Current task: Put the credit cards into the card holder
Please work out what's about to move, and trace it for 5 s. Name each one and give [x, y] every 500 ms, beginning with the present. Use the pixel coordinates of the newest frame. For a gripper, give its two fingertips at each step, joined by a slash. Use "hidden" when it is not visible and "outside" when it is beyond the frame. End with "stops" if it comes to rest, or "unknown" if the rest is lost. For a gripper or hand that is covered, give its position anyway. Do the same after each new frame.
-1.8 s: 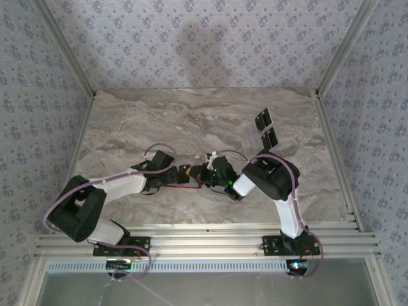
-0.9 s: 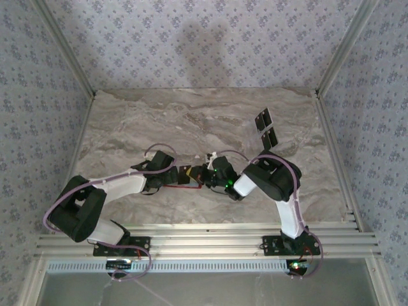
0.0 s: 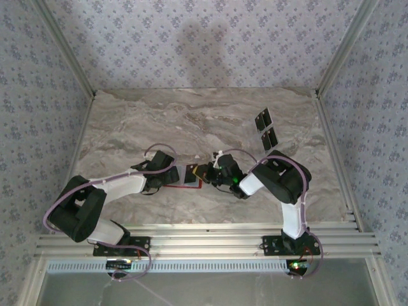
black credit card: [191, 173] [187, 173] [186, 173] [186, 174] [185, 174] stops
robot's right gripper: [194, 171]/[194, 171] [191, 171]/[191, 171] [189, 171]/[189, 171] [189, 172]/[189, 172] [188, 172]/[188, 172] [188, 173]/[188, 173] [188, 173]/[188, 173] [187, 173]/[187, 174] [187, 173]/[187, 173] [185, 171]/[185, 172] [182, 168]/[187, 172]

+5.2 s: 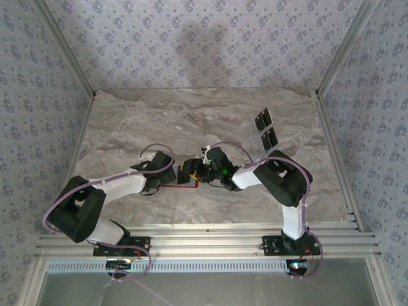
black credit card: [184, 175] [183, 175] [183, 175] [181, 175] [177, 175] [175, 175] [184, 174] [192, 173] [192, 174] [191, 174] [186, 174]
red card holder: [179, 176] [179, 176] [178, 176] [178, 176] [178, 176] [178, 176] [188, 175] [195, 175] stops
robot's left gripper: [147, 182]/[167, 174] [141, 184]/[161, 176] [139, 187]/[159, 179] [139, 187]/[159, 179] [139, 187]/[160, 179] [140, 187]/[160, 179] [142, 189]/[163, 181] [144, 186]/[165, 178] [150, 180]/[171, 174] stops
robot's right gripper: [182, 168]/[189, 172] [187, 172]/[191, 174] [189, 174]/[190, 174] [188, 174]/[188, 174] [184, 174]/[184, 174] [175, 171]/[182, 174] [184, 171]/[193, 174] [196, 170]/[203, 171] [199, 170]/[200, 170] [199, 173]/[199, 173] [193, 173]/[193, 173]

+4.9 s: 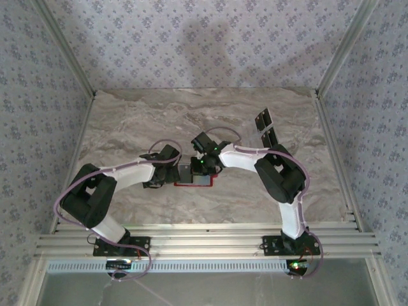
robot's left gripper: [151, 182]/[172, 177] [152, 182]/[172, 177] [152, 182]/[172, 177] [152, 182]/[172, 177] [152, 182]/[172, 177] [147, 176]/[169, 168] [164, 169]/[183, 161] [172, 169]/[190, 161] stops
robot's right gripper: [194, 173]/[194, 173] [193, 172]/[193, 172] [195, 179]/[195, 179] [194, 179]/[194, 179] [193, 178]/[193, 178] [200, 158]/[212, 160] [213, 166]/[223, 166] [218, 168]/[218, 168] stops

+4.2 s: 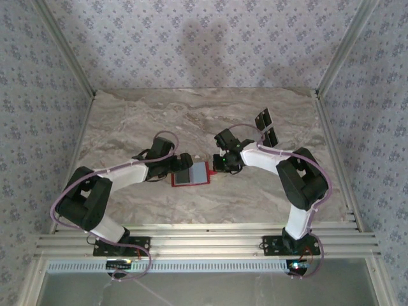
red card holder: [191, 174] [193, 174] [196, 174] [198, 173] stops
robot's left gripper: [171, 169]/[189, 162] [170, 169]/[188, 163] [174, 170]/[193, 164] [188, 162]/[206, 156] [197, 166]/[215, 161] [194, 168]/[213, 162] [178, 157]/[199, 152] [175, 176]/[196, 172] [177, 182]/[197, 179] stops
robot's right gripper: [218, 169]/[218, 169] [217, 169]/[217, 169] [216, 169]/[216, 169] [216, 170]/[216, 170] [220, 169]/[225, 170] [224, 170]/[225, 171] [223, 170]/[225, 170] [221, 168]/[229, 169] [217, 166]/[226, 167] [215, 168]/[222, 168] [217, 168]/[220, 168]

